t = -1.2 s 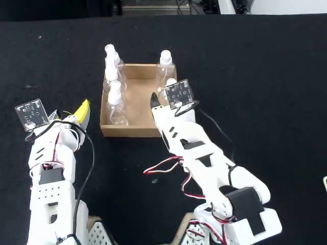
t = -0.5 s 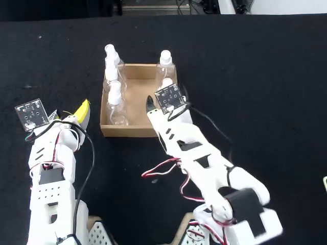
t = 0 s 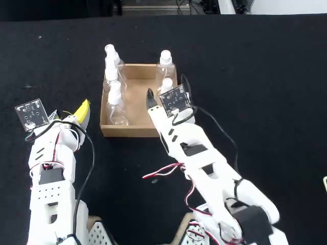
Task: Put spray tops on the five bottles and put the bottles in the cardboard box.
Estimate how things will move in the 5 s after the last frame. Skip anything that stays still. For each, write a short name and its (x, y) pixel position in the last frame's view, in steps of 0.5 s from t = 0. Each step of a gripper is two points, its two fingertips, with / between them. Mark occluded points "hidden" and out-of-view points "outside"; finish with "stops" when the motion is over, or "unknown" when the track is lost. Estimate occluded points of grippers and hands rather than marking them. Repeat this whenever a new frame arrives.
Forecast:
left gripper: (57, 109)/(86, 99) (57, 109)/(86, 99) (57, 109)/(71, 104) (65, 127)/(75, 124) (72, 145)/(80, 143) (79, 162)/(84, 162) (86, 164)/(91, 164) (91, 165)/(96, 165) stops
right gripper: (149, 88)/(183, 74) (154, 77)/(192, 62) (184, 84)/(196, 80) (192, 111)/(201, 108) (200, 138)/(207, 136) (207, 165)/(213, 164) (214, 166)/(219, 165) (219, 166)/(224, 166) stops

